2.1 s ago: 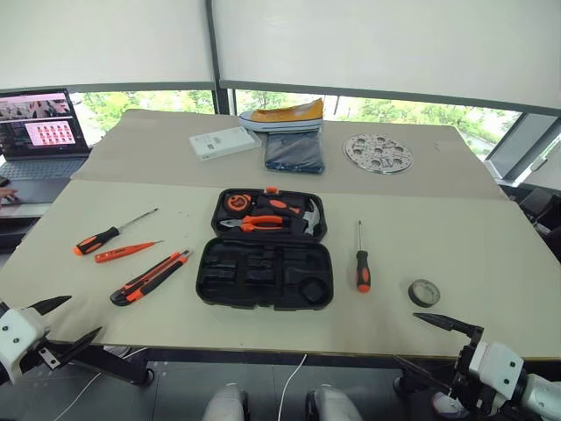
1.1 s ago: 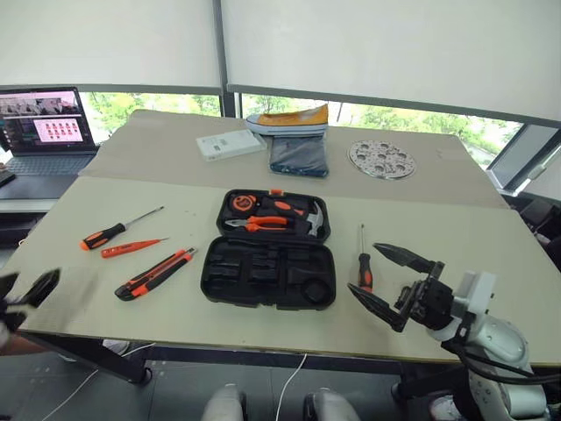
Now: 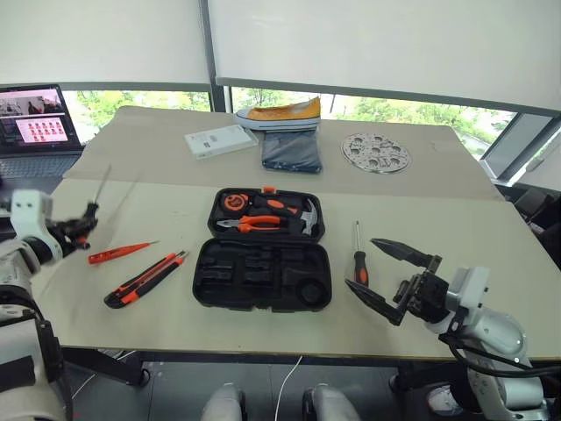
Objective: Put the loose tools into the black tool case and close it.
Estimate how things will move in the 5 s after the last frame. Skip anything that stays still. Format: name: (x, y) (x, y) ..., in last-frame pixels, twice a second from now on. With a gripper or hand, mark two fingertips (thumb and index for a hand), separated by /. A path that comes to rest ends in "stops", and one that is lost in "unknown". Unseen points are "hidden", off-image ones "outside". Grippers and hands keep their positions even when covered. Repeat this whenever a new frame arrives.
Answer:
black and orange screwdriver: (91, 213) (218, 247) (248, 250) (244, 249) (244, 250) (243, 251) (243, 251) (243, 251) (243, 251) (241, 252) (235, 253)
black and orange screwdriver: (360, 265) (358, 264) (360, 265) (361, 265) (362, 265) (361, 265) (361, 265) (360, 264) (361, 265) (369, 250) (316, 235)
left gripper: (92, 218)/(97, 222) (211, 245)/(212, 252) (245, 247)/(244, 255) (244, 243)/(243, 255) (247, 243)/(245, 256) (249, 242)/(248, 251) (240, 237)/(243, 256) (191, 254)/(201, 293) (209, 255)/(219, 296) (207, 252)/(223, 291) (184, 253)/(205, 289)
right gripper: (370, 239)/(345, 279) (390, 231)/(369, 272) (385, 225)/(363, 266) (380, 227)/(357, 267) (378, 233)/(354, 271) (383, 243)/(357, 277) (413, 270)/(380, 296) (455, 315)/(415, 328) (384, 257)/(354, 266) (374, 247)/(361, 258) (329, 231)/(323, 244)

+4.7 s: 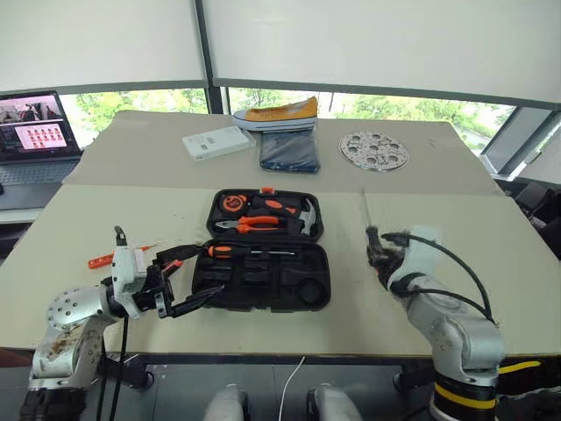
black and orange screwdriver: (373, 240) (277, 231) (282, 247) (286, 260) (284, 261) (283, 262) (284, 264) stops
left gripper: (203, 248)/(224, 287) (172, 257)/(193, 291) (172, 254)/(195, 287) (176, 249)/(200, 282) (182, 245)/(204, 280) (180, 251)/(201, 285) (173, 257)/(194, 290) (157, 260)/(182, 290) (56, 299)/(96, 315) (31, 277)/(72, 284) (82, 251)/(113, 263)
right gripper: (377, 240)/(368, 246) (296, 225)/(293, 243) (295, 241)/(292, 255) (295, 252)/(291, 265) (295, 243)/(293, 266) (283, 245)/(282, 261) (278, 247)/(277, 254) (286, 233)/(284, 239) (335, 244)/(327, 268) (356, 243)/(342, 281) (355, 229)/(337, 272)

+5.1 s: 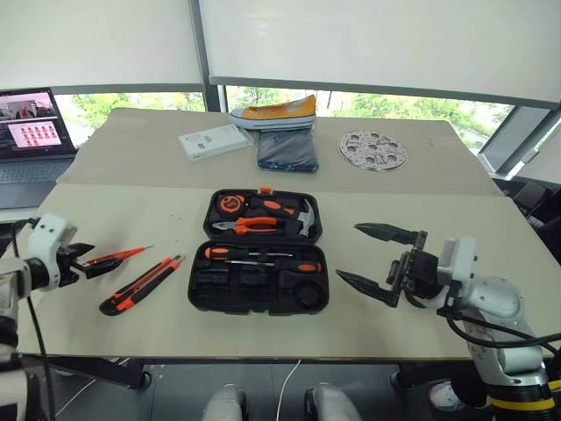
orange voltage tester pen: (115, 257) (112, 258) (120, 228) (213, 266) (235, 270) (238, 268) (237, 266) (236, 266) stops
left gripper: (95, 246)/(123, 261) (113, 253)/(122, 259) (117, 227)/(125, 232) (207, 262)/(209, 272) (234, 265)/(232, 275) (236, 263)/(234, 273) (239, 257)/(235, 276) (251, 243)/(248, 255) (247, 254)/(244, 260) (210, 263)/(212, 274) (124, 268)/(140, 296)
right gripper: (354, 225)/(336, 270) (349, 229)/(331, 276) (352, 246)/(342, 295) (366, 255)/(356, 303) (368, 263)/(357, 310) (366, 262)/(354, 309) (364, 261)/(352, 307) (361, 258)/(349, 304) (361, 261)/(349, 305) (356, 266)/(345, 313) (342, 277)/(338, 329)

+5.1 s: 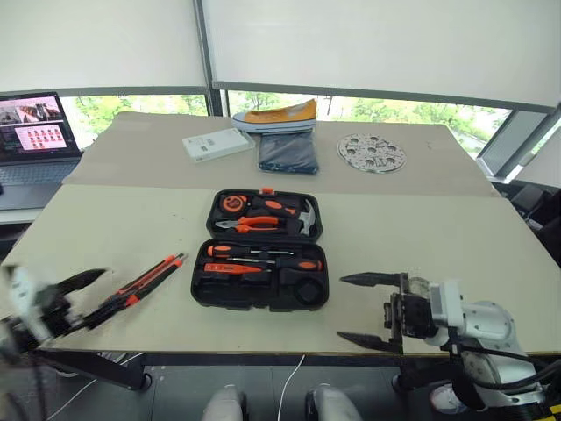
orange and black utility knife: (144, 283) (150, 279) (143, 283) (155, 278) (203, 285) (242, 288) (244, 290) (246, 295) (245, 295) (241, 296) (239, 297)
left gripper: (107, 269)/(125, 300) (77, 301)/(105, 318) (143, 267)/(163, 285) (160, 265)/(171, 278) (205, 275)/(209, 290) (242, 281)/(241, 298) (247, 275)/(246, 296) (261, 256)/(261, 284) (260, 284)/(259, 289) (255, 286)/(253, 292) (248, 289)/(245, 294)
right gripper: (339, 279)/(337, 332) (330, 280)/(327, 336) (331, 265)/(322, 317) (338, 266)/(328, 318) (351, 273)/(339, 323) (363, 281)/(350, 329) (363, 282)/(350, 330) (363, 281)/(349, 327) stops

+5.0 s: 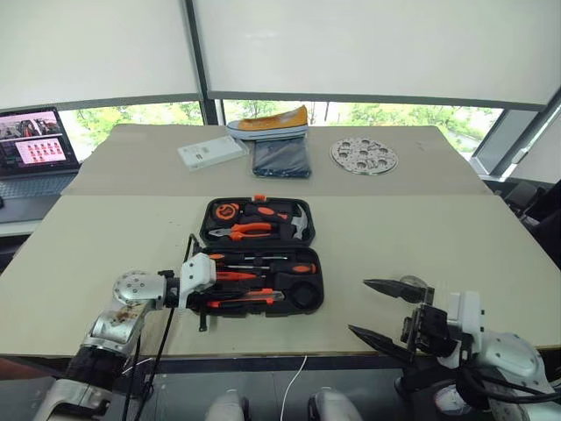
black tool case: (257, 258) (260, 258) (256, 259) (265, 259) (263, 259) (262, 259) (260, 258) (262, 259) (260, 258) (265, 263) (274, 270)
black and orange screwdriver: (233, 258) (236, 258) (234, 260) (241, 259) (240, 259) (237, 259) (237, 259) (238, 259) (236, 258) (240, 265) (248, 272)
black and orange screwdriver: (281, 268) (285, 268) (282, 269) (290, 270) (289, 269) (287, 269) (287, 268) (288, 269) (286, 268) (291, 273) (300, 279)
orange voltage tester pen: (227, 275) (231, 276) (228, 277) (235, 278) (234, 277) (232, 277) (231, 277) (233, 277) (231, 276) (235, 284) (245, 292)
orange and black utility knife: (239, 297) (243, 298) (241, 299) (247, 301) (246, 300) (244, 300) (244, 300) (245, 300) (243, 299) (249, 307) (260, 315)
roll of black tape: (413, 289) (418, 291) (414, 289) (425, 295) (426, 293) (394, 294) (315, 292) (309, 296) (309, 296) (317, 301) (330, 307)
left gripper: (248, 289)/(245, 294) (210, 257)/(217, 296) (222, 274)/(225, 325) (238, 277)/(242, 328) (238, 278)/(244, 329) (236, 276)/(244, 327) (221, 282)/(231, 328) (213, 277)/(224, 325) (157, 244)/(169, 253) (185, 250)/(190, 255) (216, 259)/(217, 264)
right gripper: (363, 282)/(348, 325) (449, 302)/(417, 334) (445, 290)/(416, 321) (422, 296)/(400, 324) (423, 290)/(401, 313) (390, 291)/(382, 301) (313, 289)/(305, 304) (308, 297)/(305, 315) (348, 249)/(344, 255) (342, 252)/(339, 256) (336, 257)/(334, 262)
hand on the right: outside outside (549, 180)/(540, 177) (553, 184)/(545, 181) (550, 191)/(542, 187) (551, 191)/(544, 188) (550, 191)/(543, 188) (552, 194)/(546, 190) (548, 192)/(542, 189) (548, 191)/(543, 187) (553, 195)/(548, 190)

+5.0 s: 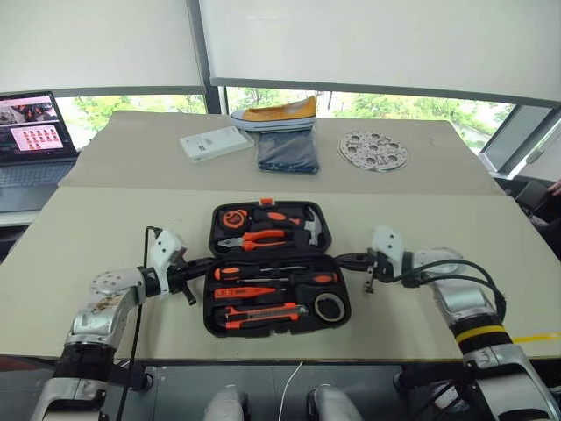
black tool case: (274, 270) (283, 282) (282, 282) (281, 283) (283, 280) (282, 265) (289, 253) (292, 271) (293, 275) (284, 261) (293, 256)
black and orange screwdriver: (248, 272) (257, 280) (256, 281) (254, 282) (257, 279) (257, 271) (262, 258) hidden hidden hidden hidden
black and orange screwdriver: (300, 279) (309, 296) (309, 295) (308, 296) (309, 292) (307, 281) (310, 268) hidden hidden hidden hidden
orange voltage tester pen: (245, 292) (250, 301) (249, 302) (248, 304) (251, 300) (251, 288) (256, 275) hidden hidden hidden hidden
orange and black utility knife: (260, 315) (263, 327) (263, 328) (262, 331) (265, 325) (265, 311) (270, 298) hidden hidden hidden hidden
roll of black tape: (330, 307) (335, 330) (336, 327) (337, 330) (337, 325) (336, 310) (337, 295) hidden hidden hidden hidden
left gripper: (216, 259)/(217, 264) (225, 262)/(226, 268) (184, 236)/(202, 253) (218, 237)/(224, 243) (220, 236)/(226, 242) (218, 231)/(223, 236) (218, 228)/(222, 234) (215, 234)/(218, 244) (214, 224)/(217, 229) (216, 255)/(217, 261) (243, 228)/(245, 233)
right gripper: (336, 257)/(334, 262) (345, 273)/(344, 277) (371, 254)/(359, 274) (330, 239)/(327, 246) (337, 239)/(333, 246) (339, 233)/(336, 239) (353, 229)/(349, 235) (364, 272)/(358, 279) (362, 321)/(359, 325) (333, 280)/(330, 284) (347, 273)/(344, 276)
hand on the right: (553, 195)/(548, 190) (556, 196)/(551, 192) (549, 188)/(543, 185) (550, 186)/(543, 182) (551, 187)/(545, 183) (547, 185)/(538, 182) (549, 187)/(541, 184) (549, 190)/(540, 187) (550, 192)/(540, 189) (545, 174)/(531, 166) (556, 196)/(548, 192)

